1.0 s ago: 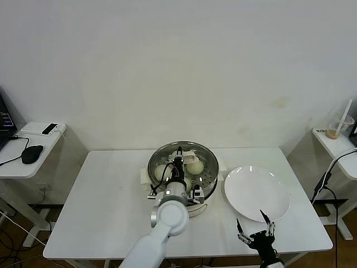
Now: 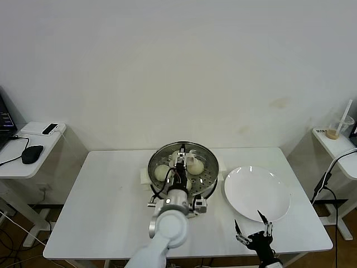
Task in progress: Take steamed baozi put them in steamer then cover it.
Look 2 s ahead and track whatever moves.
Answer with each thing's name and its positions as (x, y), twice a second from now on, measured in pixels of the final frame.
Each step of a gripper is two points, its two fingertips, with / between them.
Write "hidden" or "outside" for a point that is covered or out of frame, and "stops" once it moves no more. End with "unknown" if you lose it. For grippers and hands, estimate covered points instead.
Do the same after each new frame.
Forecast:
robot's left gripper: (183, 145)/(185, 157) (175, 150)/(181, 167) (120, 164)/(143, 176) (89, 201)/(116, 202) (82, 222)/(109, 218)
robot's right gripper: (258, 211)/(236, 219) (259, 212)/(237, 220) (256, 213)/(234, 220) (257, 215)/(235, 223) (253, 221)/(231, 228)

